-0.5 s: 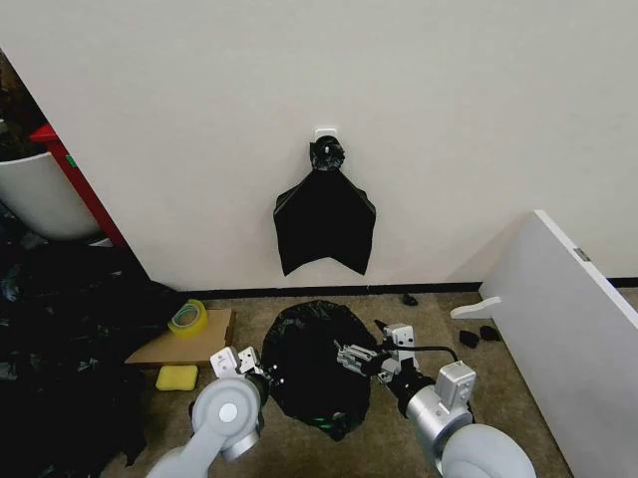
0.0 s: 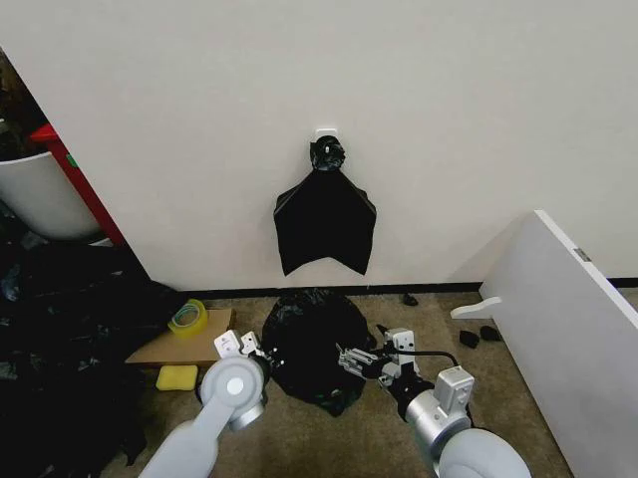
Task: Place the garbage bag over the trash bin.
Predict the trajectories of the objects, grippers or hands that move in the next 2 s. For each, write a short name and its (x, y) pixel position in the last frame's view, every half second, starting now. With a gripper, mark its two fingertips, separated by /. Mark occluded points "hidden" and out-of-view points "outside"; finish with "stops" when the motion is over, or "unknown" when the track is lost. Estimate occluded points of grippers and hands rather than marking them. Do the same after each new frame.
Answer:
black garbage bag: (316, 350) (309, 341) (321, 327) stops
pale green trash bin: (315, 355) (309, 344) (318, 335) stops
robot's left gripper: (275, 359)/(275, 359) (274, 360)/(275, 359) (268, 360)/(286, 347) (261, 349)/(294, 332) (208, 326)/(253, 327)
robot's right gripper: (374, 326)/(335, 333) (376, 330)/(337, 336) (376, 329)/(337, 336) (376, 330)/(336, 336) (423, 320)/(378, 321)

